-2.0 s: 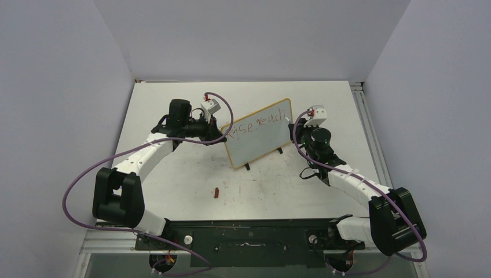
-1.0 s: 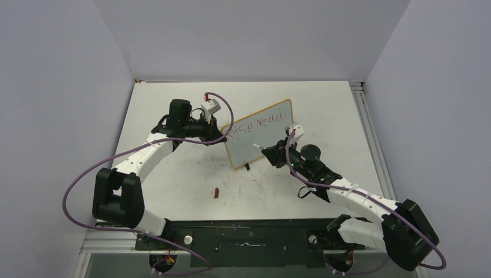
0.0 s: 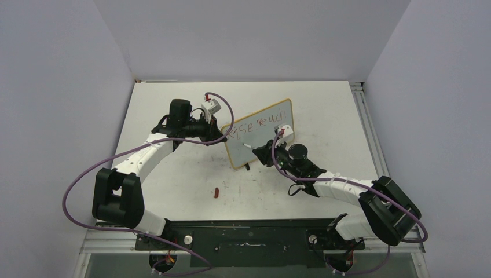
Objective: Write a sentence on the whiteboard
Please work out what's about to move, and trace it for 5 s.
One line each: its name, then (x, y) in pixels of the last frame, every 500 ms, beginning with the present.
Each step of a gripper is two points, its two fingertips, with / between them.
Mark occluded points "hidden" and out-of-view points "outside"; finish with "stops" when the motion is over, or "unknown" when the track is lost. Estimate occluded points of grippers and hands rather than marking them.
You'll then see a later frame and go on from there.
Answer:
white marker with red tip: (253, 150) (254, 155) (256, 163) (254, 155) (254, 152) (256, 152) (257, 157) (257, 159) (257, 156) (258, 152) (259, 157)
robot's right gripper: (254, 150)/(256, 148) (255, 160)/(257, 158) (255, 162)/(258, 161) (253, 152)/(256, 151) (254, 151)/(257, 149) (255, 150)/(257, 149) (258, 157)/(261, 155) (256, 159)/(259, 158) (254, 157)/(257, 156) (258, 152)/(261, 150) (259, 156)/(262, 155)

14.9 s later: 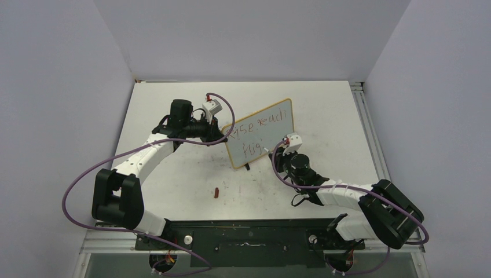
robot's right gripper: (270, 154)/(273, 153) (269, 146)/(273, 145) (271, 145)/(274, 144) (271, 150)/(274, 149) (271, 151)/(274, 150) (270, 151)/(273, 150) (272, 149)/(275, 148) (273, 150)/(276, 149) (273, 152)/(276, 152) (274, 152)/(277, 151) (277, 145)/(281, 144)

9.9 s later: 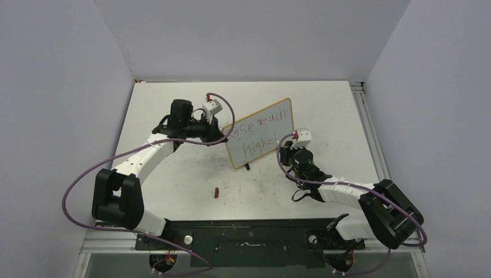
white marker with red tip: (282, 147) (281, 146) (282, 145) (285, 142) (288, 145) (287, 145) (288, 145) (295, 145) (301, 145) (306, 147) (309, 150)
robot's left gripper: (227, 138)/(228, 139) (227, 138)/(228, 139) (227, 138)/(228, 139) (227, 138)/(228, 139) (227, 138)/(228, 139) (227, 138)/(228, 139) (227, 138)/(228, 139) (227, 138)/(228, 139) (226, 138)/(228, 140) (224, 138)/(232, 147) (206, 154)/(220, 161)
robot's right gripper: (281, 147)/(284, 147) (281, 147)/(284, 147) (282, 143)/(285, 143) (284, 141)/(287, 141) (286, 143)/(289, 142) (286, 145)/(289, 145) (285, 145)/(288, 145) (285, 145)/(288, 145) (299, 142)/(302, 143) (306, 145)/(309, 145) (309, 148)/(313, 149)

